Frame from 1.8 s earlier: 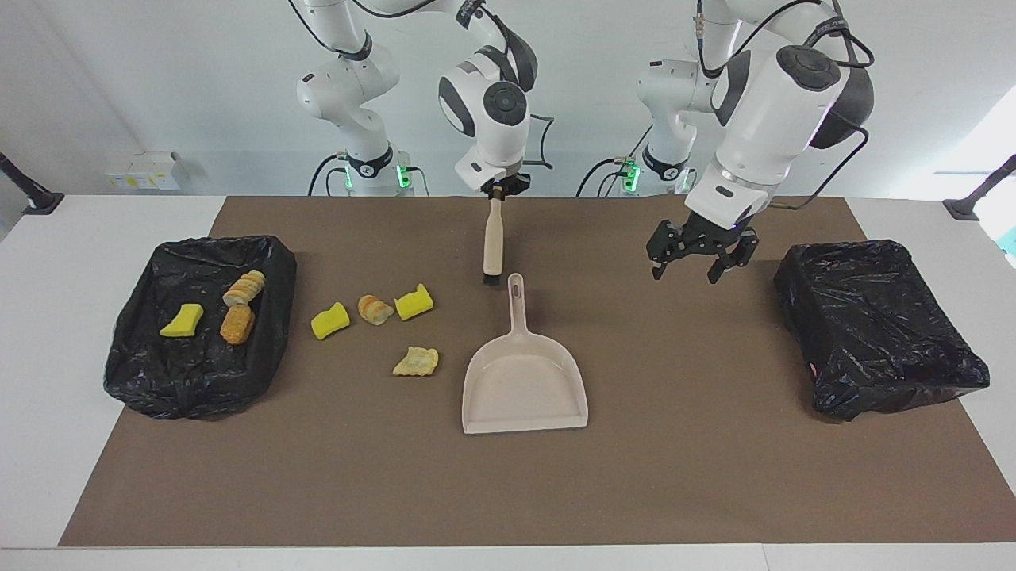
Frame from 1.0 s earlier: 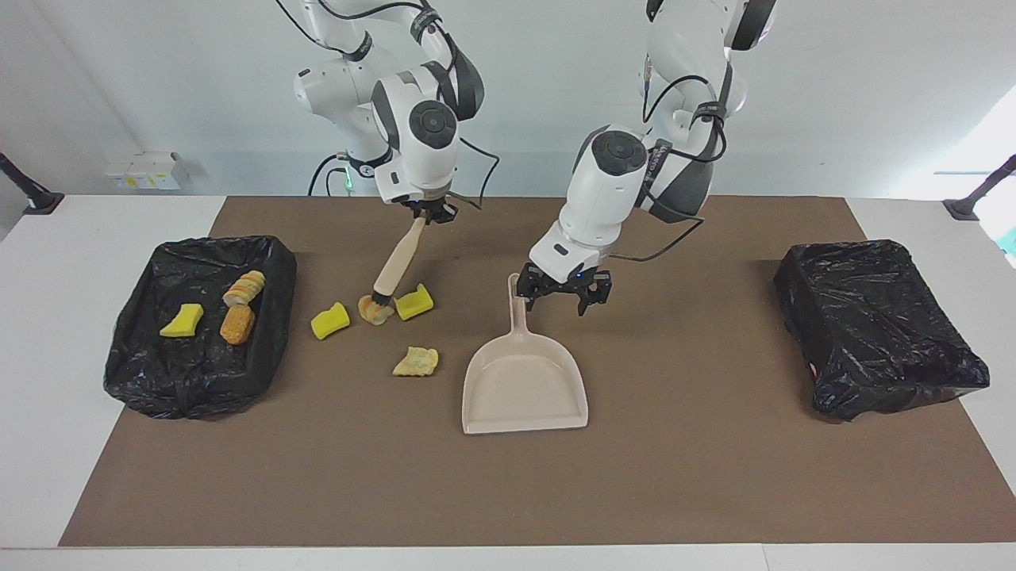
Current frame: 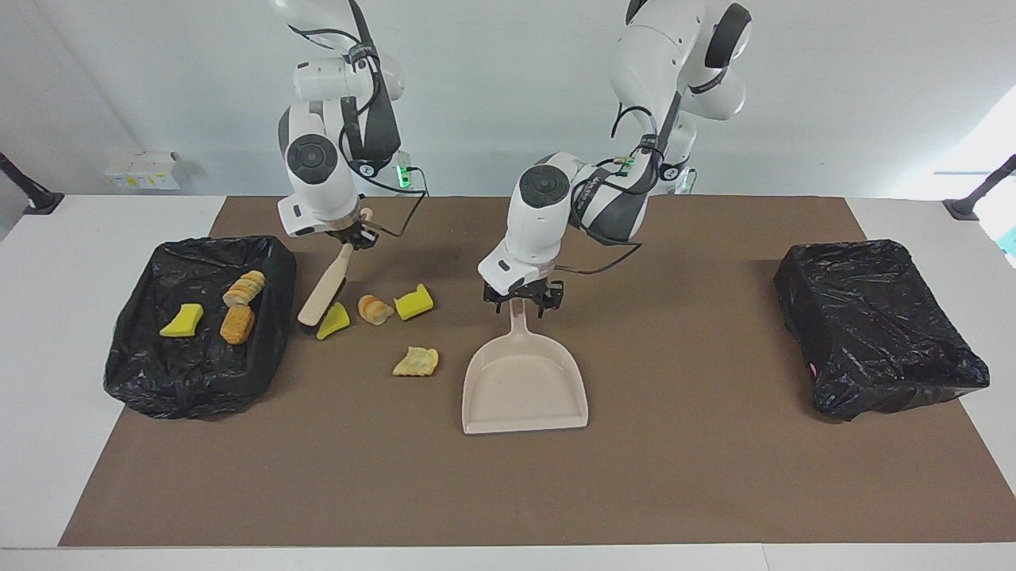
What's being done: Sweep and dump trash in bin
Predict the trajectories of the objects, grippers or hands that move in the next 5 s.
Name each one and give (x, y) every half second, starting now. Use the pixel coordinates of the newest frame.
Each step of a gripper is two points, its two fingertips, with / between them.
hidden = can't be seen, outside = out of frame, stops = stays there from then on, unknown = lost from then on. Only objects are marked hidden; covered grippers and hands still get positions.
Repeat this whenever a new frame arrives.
beige hand brush: (332, 276) (324, 282) (353, 293) (419, 293) (391, 287) (373, 301) (373, 322) (412, 315) (443, 301) (491, 288) (537, 278)
beige dustpan: (524, 373) (524, 373) (532, 373) (578, 348) (615, 323) (621, 318) (608, 307) (587, 291) (581, 288) stops
yellow sponge: (332, 320) (329, 320) (360, 319) (433, 319) (413, 315) (398, 330) (397, 348) (431, 337) (462, 325) (511, 313) (554, 306)
yellow sponge: (414, 301) (414, 301) (422, 301) (480, 297) (486, 295) (487, 295) (487, 295) (487, 295) (496, 294) (532, 288) (562, 275)
small golden croissant piece: (375, 309) (375, 309) (385, 308) (449, 298) (454, 297) (454, 297) (454, 297) (454, 297) (465, 293) (503, 278) (511, 268)
pale croissant piece: (416, 362) (416, 362) (416, 362) (416, 362) (416, 362) (416, 362) (424, 359) (455, 346) (482, 334) (529, 326) (564, 330)
robot's left gripper: (500, 310)/(538, 314) (508, 312)/(533, 314) (533, 310)/(548, 313) (608, 280)/(623, 287) (660, 260)/(673, 269) (671, 261)/(683, 272) (669, 262)/(679, 273) (639, 250)/(646, 261) (636, 252)/(643, 263) stops
robot's right gripper: (344, 243)/(354, 247) (334, 245)/(346, 247) (347, 253)/(358, 253) (410, 254)/(421, 252) (386, 242)/(397, 240) (357, 260)/(369, 257) (355, 287)/(366, 284) (398, 280)/(408, 276) (425, 269)/(435, 266) (480, 255)/(490, 252) (532, 243)/(543, 240)

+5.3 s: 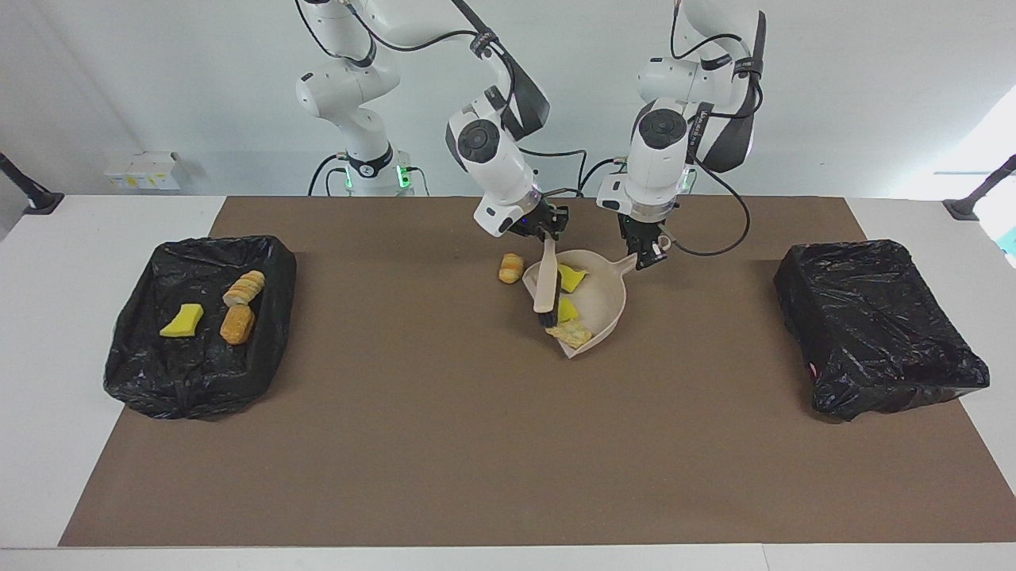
beige hand brush: (548, 276) (531, 265) (484, 262) (492, 262) (527, 262) (553, 262) (517, 250) (495, 246) (483, 253) (482, 284) (494, 332)
beige dustpan: (579, 297) (581, 299) (578, 285) (578, 282) (578, 282) (578, 291) (586, 302) (590, 303) (595, 298) (607, 299) (619, 309)
yellow sponge: (562, 311) (561, 314) (555, 295) (554, 292) (558, 291) (573, 297) (571, 316) (574, 317) (577, 310) (588, 310) (602, 320)
yellow sponge: (568, 278) (564, 279) (568, 264) (568, 262) (568, 262) (589, 275) (596, 285) (600, 284) (606, 281) (619, 283) (631, 293)
small golden croissant piece: (511, 268) (511, 268) (511, 268) (513, 268) (534, 269) (558, 279) (563, 288) (568, 289) (575, 281) (587, 282) (598, 292)
pale croissant piece: (570, 333) (571, 334) (562, 317) (560, 314) (563, 314) (573, 321) (571, 352) (561, 378) stops
robot's left gripper: (633, 258)/(640, 268) (632, 261)/(640, 270) (635, 255)/(640, 266) (636, 254)/(640, 265) (636, 254)/(641, 265) (635, 255)/(641, 266) (630, 257)/(640, 266) (634, 256)/(644, 265) (644, 254)/(652, 264) (655, 257)/(663, 268) (676, 267)/(685, 277)
robot's right gripper: (545, 239)/(555, 238) (542, 223)/(553, 223) (479, 223)/(490, 223) (469, 222)/(480, 220) (519, 224)/(529, 223) (559, 224)/(570, 223) (519, 208)/(531, 208) (490, 205)/(501, 205) (471, 208)/(482, 207) (455, 240)/(466, 236) (467, 297)/(478, 293)

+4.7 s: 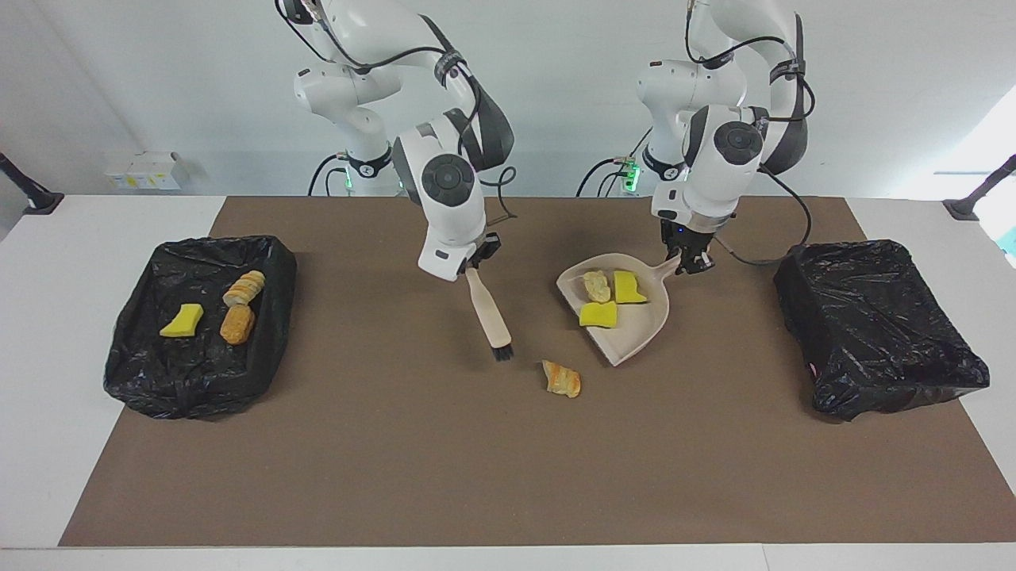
beige hand brush: (486, 309) (502, 355) (523, 348) (542, 341) (563, 328) (582, 300) (566, 291) (541, 315) (552, 322) (576, 297) (570, 277)
beige dustpan: (616, 303) (622, 316) (628, 328) (627, 339) (622, 340) (624, 343) (624, 345) (616, 344) (599, 343) stops
yellow sponge: (599, 314) (605, 327) (611, 340) (611, 351) (614, 350) (622, 355) (617, 358) (608, 356) (594, 352) (609, 343) (601, 338)
yellow sponge: (629, 287) (633, 298) (639, 311) (638, 322) (635, 321) (635, 323) (634, 326) (627, 325) (613, 324) stops
small golden croissant piece: (595, 285) (602, 298) (606, 311) (605, 321) (602, 322) (603, 325) (601, 328) (595, 326) (580, 324) stops
pale croissant piece: (560, 379) (560, 379) (565, 380) (577, 379) (588, 372) (585, 366) (573, 366) (567, 366) (556, 365) (575, 351) (582, 353)
robot's left gripper: (670, 263)/(679, 273) (676, 273)/(685, 283) (684, 284)/(694, 294) (678, 295)/(688, 306) (676, 296)/(685, 307) (674, 296)/(684, 306) (673, 297)/(683, 306) (672, 302)/(682, 312) (655, 301)/(663, 312) stops
robot's right gripper: (462, 268)/(474, 264) (476, 314)/(487, 310) (494, 308)/(505, 304) (507, 303)/(517, 298) (529, 296)/(539, 290) (548, 266)/(557, 260) (538, 251)/(548, 245) (498, 286)/(509, 281) (515, 286)/(525, 281) (545, 260)/(556, 255) (541, 239)/(552, 234)

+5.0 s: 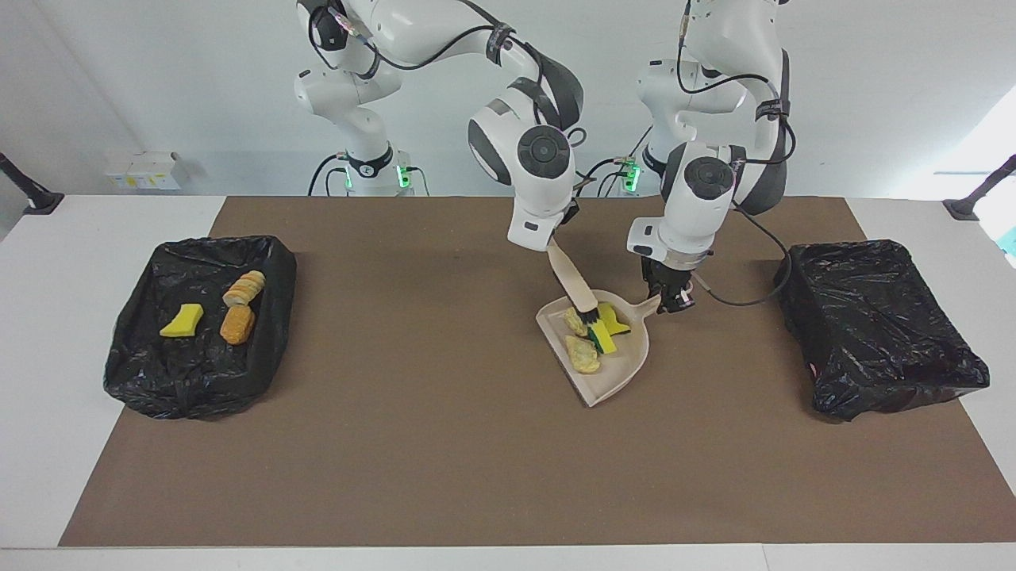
beige hand brush: (570, 276) (532, 260) (527, 246) (527, 236) stops
beige dustpan: (597, 341) (602, 346) (640, 341) (696, 334) (788, 317) (875, 284) (928, 271) (931, 275) (935, 278) (945, 270) (954, 264)
yellow sponge: (600, 338) (607, 340) (647, 335) (704, 327) (801, 312) (897, 283) (940, 278) (903, 304) (890, 310) stops
yellow sponge: (611, 319) (613, 321) (642, 316) (688, 308) (772, 291) (862, 258) (920, 247) (923, 253) (913, 268) (900, 274) (890, 280)
small golden croissant piece: (576, 322) (581, 325) (615, 323) (665, 320) (751, 303) (837, 267) (886, 257) (875, 269) (832, 298) stops
pale croissant piece: (583, 354) (590, 360) (631, 358) (691, 355) (786, 339) (871, 303) (911, 297) (873, 325) (860, 335) stops
robot's left gripper: (653, 301)/(661, 312) (655, 302)/(664, 312) (674, 291)/(686, 300) (725, 275)/(739, 284) (809, 251)/(825, 259) (902, 215)/(919, 224) (980, 202)/(997, 211) (999, 205)/outside (1014, 212)/outside outside outside
robot's right gripper: (538, 237)/(549, 232) (518, 214)/(530, 212) (506, 198)/(517, 198) (517, 199)/(527, 199) (517, 206)/(528, 205) (506, 194)/(543, 192) (479, 201)/(522, 196) (422, 215)/(470, 207) (341, 221)/(395, 214) (254, 226)/(313, 217) (223, 223)/(283, 221)

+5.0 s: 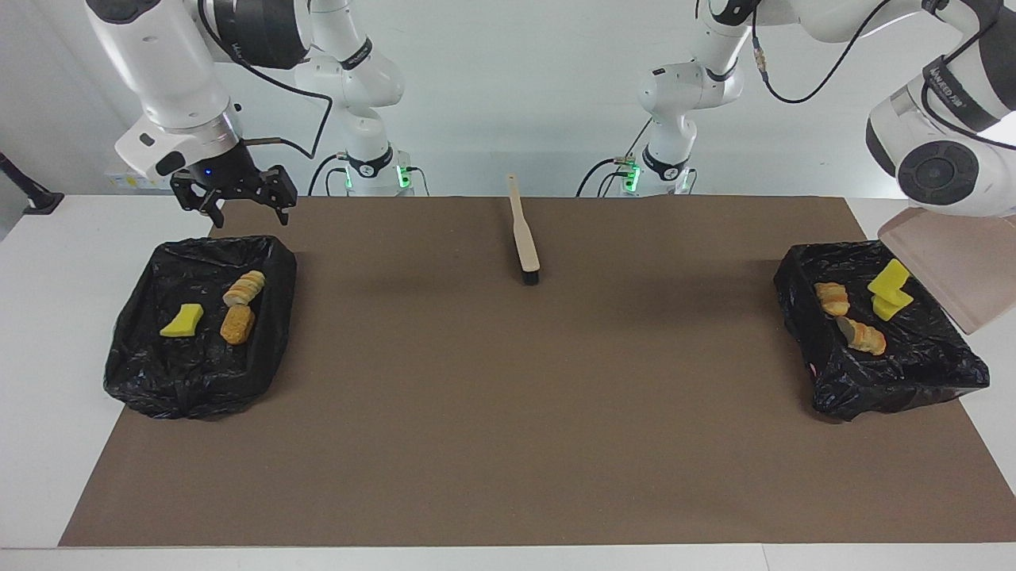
beige dustpan: (959, 262) (893, 295) (809, 328) (724, 339) (644, 353) (560, 368) (531, 363) (526, 354) stops
robot's left gripper: outside (977, 212)/(996, 225) (858, 249)/(877, 258) (743, 258)/(762, 264) (638, 278)/(656, 280) (545, 302)/(561, 304) (527, 300)/(542, 302) (526, 295)/(540, 297) (516, 296)/(547, 299) (558, 305)/(602, 305) (638, 303)/(682, 299)

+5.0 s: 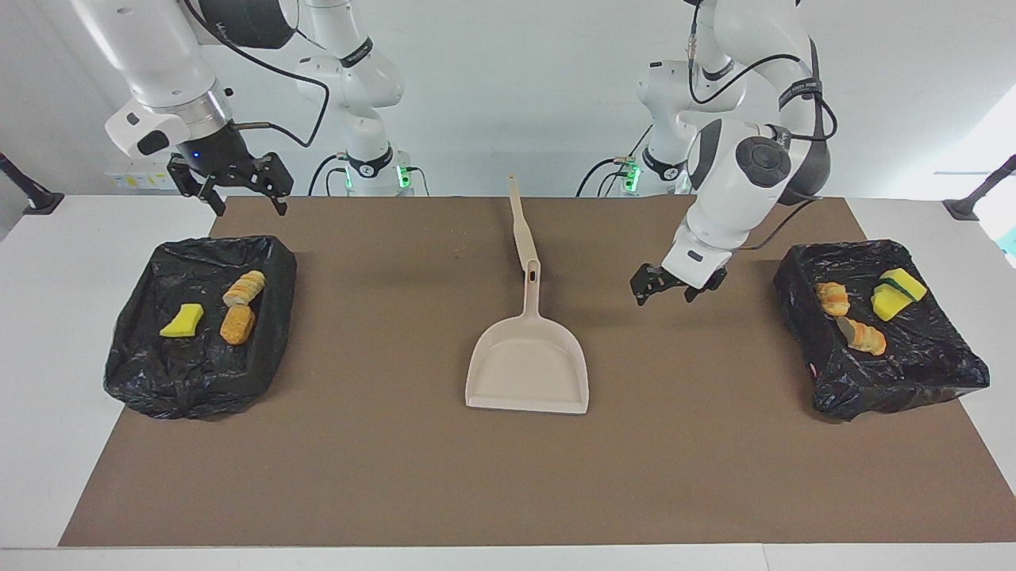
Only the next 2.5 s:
robot's left gripper: (642, 302)/(686, 299) (690, 282)/(736, 281) (731, 255)/(783, 255) (758, 225)/(810, 224) (764, 196)/(819, 196) (767, 195)/(822, 195)
robot's right gripper: (224, 212)/(281, 212) (224, 212)/(281, 212) (224, 212)/(281, 212) (246, 210)/(304, 207) (246, 199)/(304, 197) (242, 200)/(299, 199)

